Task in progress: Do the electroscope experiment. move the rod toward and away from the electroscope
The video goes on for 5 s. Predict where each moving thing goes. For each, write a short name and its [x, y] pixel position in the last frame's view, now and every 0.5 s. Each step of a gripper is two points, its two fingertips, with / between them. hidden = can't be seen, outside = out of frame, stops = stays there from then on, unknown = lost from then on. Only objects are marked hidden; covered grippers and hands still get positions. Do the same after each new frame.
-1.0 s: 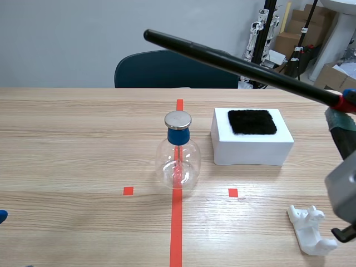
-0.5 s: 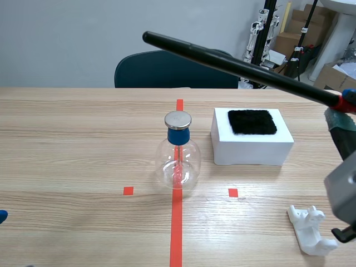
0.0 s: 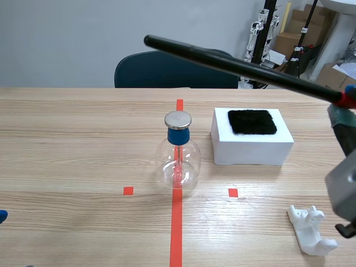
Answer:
black rod with red handle: [258, 73] [302, 53] [278, 55] [250, 88] [246, 96] [276, 65] [298, 49] [284, 90] [271, 130] stops
robot's right gripper: [339, 103]/[349, 93] outside [340, 57]/[346, 49] [302, 84]/[304, 77] [297, 89]/[298, 83] [309, 84]/[312, 77] outside outside outside stops

